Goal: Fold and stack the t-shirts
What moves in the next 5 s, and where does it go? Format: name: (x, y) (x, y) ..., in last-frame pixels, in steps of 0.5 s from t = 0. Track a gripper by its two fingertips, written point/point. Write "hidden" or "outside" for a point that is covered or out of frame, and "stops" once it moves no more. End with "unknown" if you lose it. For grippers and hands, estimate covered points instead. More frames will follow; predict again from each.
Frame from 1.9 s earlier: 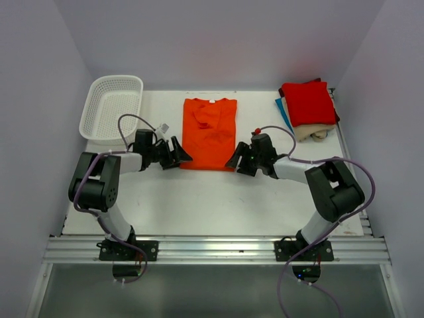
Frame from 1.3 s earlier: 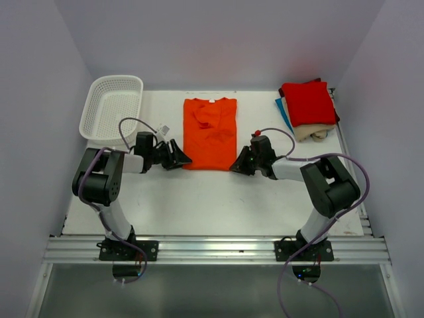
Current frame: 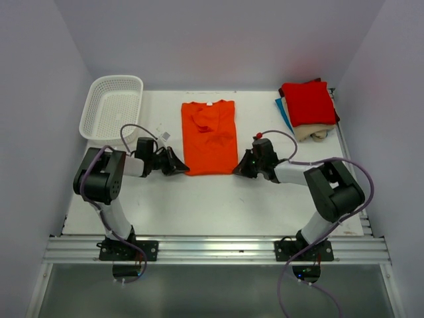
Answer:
orange t-shirt: (209, 138) (209, 156) (210, 168) (208, 159) (208, 148) (209, 139) (209, 138) (209, 140) (211, 158) (211, 177) (211, 184)
robot's left gripper: (188, 169)/(188, 169) (186, 192)/(187, 192) (184, 197)/(184, 197) (182, 154)/(183, 153) (187, 129)/(187, 128) (182, 104)/(194, 98) (192, 115)/(196, 112) (202, 142)/(205, 138) (204, 171)/(208, 168) (208, 186)/(210, 185) (216, 172)/(216, 172)
robot's right gripper: (234, 171)/(234, 171) (238, 183)/(238, 183) (241, 192)/(241, 192) (235, 159)/(235, 159) (234, 131)/(234, 131) (229, 123)/(250, 126) (219, 126)/(219, 126) (211, 146)/(211, 146) (217, 162)/(217, 162) (221, 180)/(221, 180) (221, 180)/(221, 180)

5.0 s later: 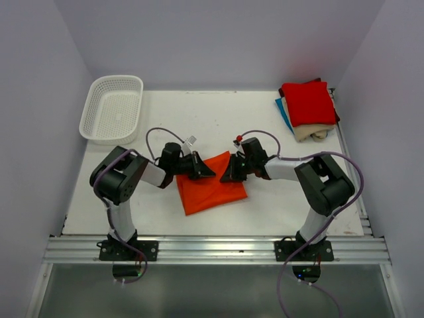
orange t-shirt: (211, 184) (211, 184) (211, 184) (211, 183) (213, 183) (216, 181) (215, 180) (227, 153) (238, 138) (233, 131) (208, 136)
robot's left gripper: (215, 173)/(215, 173) (201, 166)/(201, 166) (171, 187)/(187, 180) (174, 200)/(188, 191) (196, 192)/(208, 183) (206, 189)/(206, 189) (204, 187)/(205, 187) (236, 128)/(236, 127) (254, 109)/(254, 109) (235, 121)/(235, 121) (208, 134)/(208, 134)
robot's right gripper: (221, 180)/(221, 180) (222, 181)/(222, 181) (222, 181)/(222, 181) (222, 181)/(222, 181) (222, 181)/(222, 181) (222, 181)/(222, 181) (223, 161)/(236, 160) (249, 182)/(263, 180) (261, 196)/(279, 198) (252, 167)/(272, 174) (249, 156)/(254, 169)

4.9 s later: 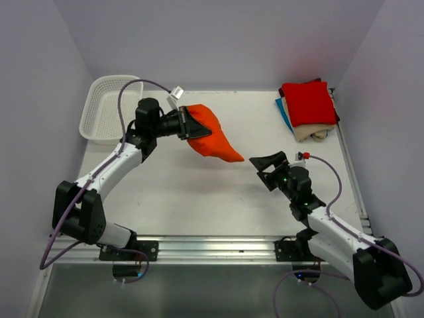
orange t-shirt: (209, 134) (202, 142) (205, 140) (209, 137) (209, 133) (208, 137) (210, 140) (216, 144) (219, 137) (224, 114) (221, 134)
robot's left gripper: (211, 131)/(211, 131) (203, 142)/(203, 142) (203, 153)/(203, 153) (207, 141)/(207, 141) (212, 121)/(212, 121) (212, 125)/(212, 125) (217, 123)/(217, 123) (220, 121)/(220, 121) (204, 154)/(204, 154) (210, 122)/(210, 122) (218, 131)/(219, 131)
robot's right gripper: (250, 159)/(257, 172) (237, 152)/(235, 169) (230, 137)/(224, 154) (229, 140)/(223, 157) (222, 145)/(216, 162) (218, 144)/(211, 161) (215, 146)/(210, 165) (228, 146)/(223, 163) (228, 143)/(229, 156) (231, 148)/(242, 159) (236, 147)/(248, 157)

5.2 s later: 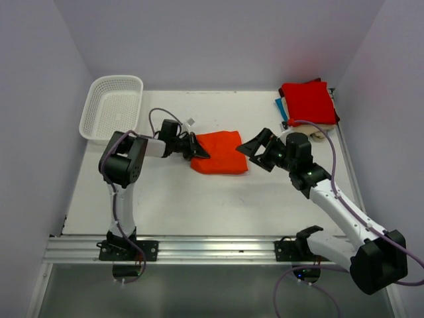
orange t-shirt: (219, 153) (211, 160) (210, 163) (209, 164) (209, 166) (209, 169) (218, 163) (255, 122) (306, 84) (315, 90) (309, 99)
robot's left gripper: (209, 157)/(210, 156) (199, 164)/(199, 164) (197, 167)/(198, 167) (197, 168)/(197, 168) (197, 170)/(198, 169) (197, 171)/(199, 170) (182, 153)/(197, 149) (175, 166)/(191, 162) (173, 173)/(189, 169) (173, 180)/(189, 176) (174, 182)/(189, 178)
robot's right gripper: (237, 148)/(250, 158) (240, 156)/(257, 165) (230, 166)/(246, 174) (227, 164)/(243, 172) (210, 162)/(223, 166) (218, 170)/(219, 170) (227, 162)/(228, 163) (262, 102)/(262, 102) (314, 75)/(314, 76) (315, 96)/(316, 98) (318, 98)/(326, 117)

